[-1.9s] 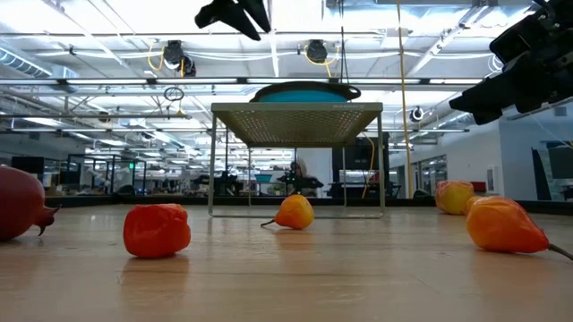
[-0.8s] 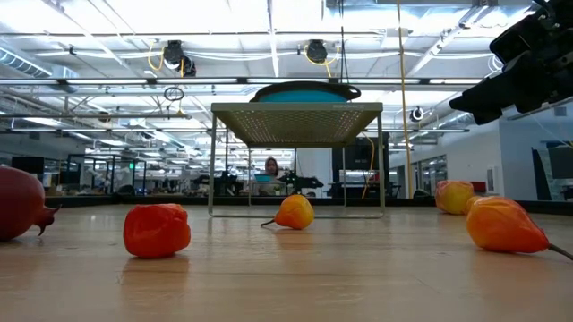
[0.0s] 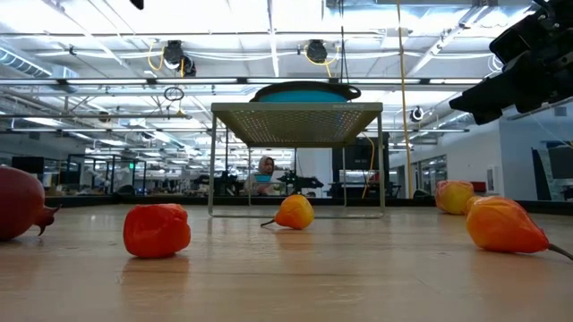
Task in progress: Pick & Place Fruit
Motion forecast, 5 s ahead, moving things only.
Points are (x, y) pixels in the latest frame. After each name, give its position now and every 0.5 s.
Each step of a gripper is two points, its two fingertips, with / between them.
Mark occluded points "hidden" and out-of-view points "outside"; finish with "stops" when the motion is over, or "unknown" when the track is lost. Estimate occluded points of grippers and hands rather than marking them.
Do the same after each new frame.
robot's left gripper: (138, 12)/outside (97, 65)/(119, 57) (35, 111)/(42, 111) (41, 114)/(50, 118) outside outside outside outside outside (7, 237)/outside outside

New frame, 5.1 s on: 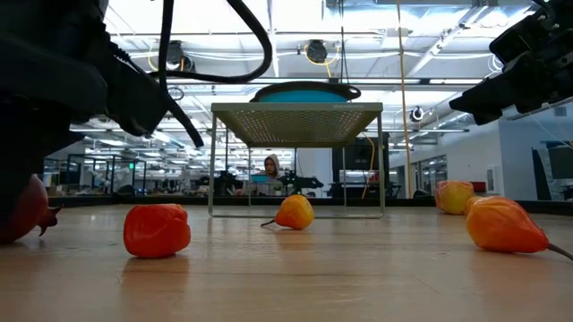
dark red pomegranate: (9, 205) (71, 147) (197, 38) (255, 23) (313, 9) hidden hidden hidden hidden hidden hidden
robot's left gripper: outside (51, 178)/(54, 170) (180, 79)/(196, 44) (271, 36)/outside (311, 35)/(330, 1) outside outside outside outside outside outside

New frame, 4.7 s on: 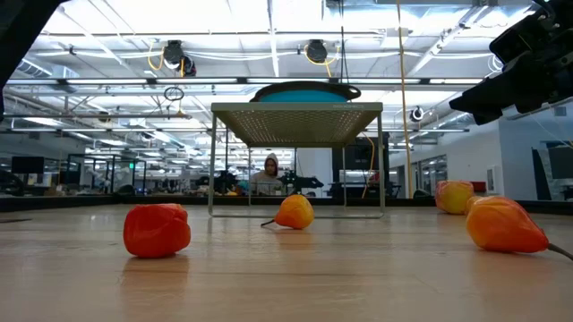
dark red pomegranate: hidden (353, 4) (332, 28) (305, 47) (293, 57) (288, 72) (286, 85) hidden hidden hidden hidden
robot's left gripper: outside outside (326, 50)/(346, 36) (300, 60)/(319, 52) (289, 76)/(306, 69) (284, 86)/(299, 79) (290, 100)/(305, 94) (283, 109)/(299, 104) (283, 114)/(299, 110) (284, 112)/(304, 107) (290, 87)/(311, 78)

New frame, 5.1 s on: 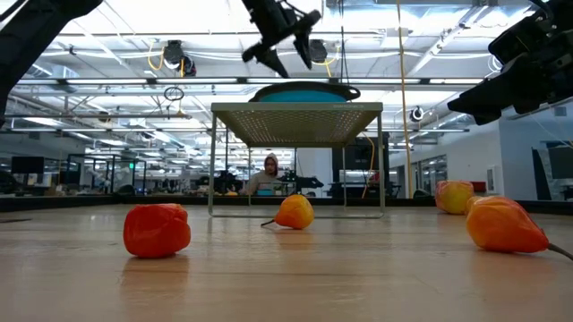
robot's left gripper: (289, 77)/(311, 67) (271, 50)/(294, 37) (256, 14)/outside outside outside (245, 19)/outside (250, 70)/(293, 42) (258, 88)/(296, 58) (227, 82)/(253, 46) (196, 84)/(207, 45) (162, 88)/(163, 52)
robot's right gripper: (460, 103)/(451, 108) (461, 103)/(451, 108) (460, 102)/(451, 107) (456, 87)/(447, 93) (456, 87)/(447, 93) (457, 90)/(448, 96) (458, 93)/(448, 99) (458, 93)/(448, 98) (457, 90)/(448, 98) (443, 76)/(439, 88) (433, 56)/(431, 69)

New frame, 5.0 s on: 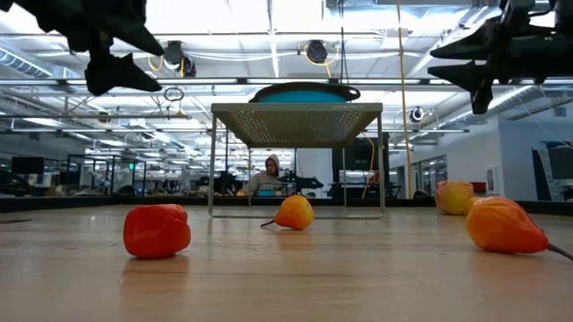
robot's left gripper: (162, 88)/(163, 52) (154, 84)/(148, 53) (157, 96)/(150, 72) (165, 93)/(159, 72) (169, 87)/(162, 67) (171, 81)/(162, 61) (173, 77)/(164, 56) (162, 80)/(153, 57) (160, 86)/(150, 64) (160, 88)/(149, 67) (158, 86)/(152, 76)
robot's right gripper: (433, 56)/(431, 69) (419, 70)/(419, 74) (408, 65)/(408, 65) (406, 77)/(406, 77) (428, 102)/(428, 102) (435, 110)/(435, 110) (430, 108)/(441, 112) (445, 127)/(462, 129) (445, 146)/(463, 148) (439, 143)/(457, 145) (436, 143)/(460, 146)

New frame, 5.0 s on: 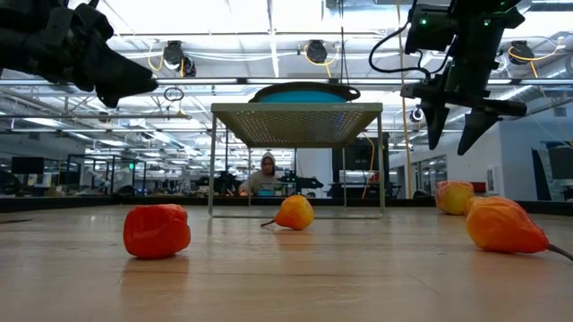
red-yellow apple: (455, 197) (455, 197) (455, 197) (455, 197) (458, 197) (462, 193) (443, 173) (424, 153) (414, 109) (407, 78) (408, 79)
robot's right gripper: (436, 143)/(460, 146) (433, 147)/(472, 151) (433, 169)/(475, 173) (428, 180)/(469, 187) (435, 187)/(477, 194) (443, 192)/(477, 198) (433, 188)/(455, 195) (405, 152)/(424, 163) (398, 106)/(413, 120) (391, 69)/(402, 87) (391, 70)/(402, 86)

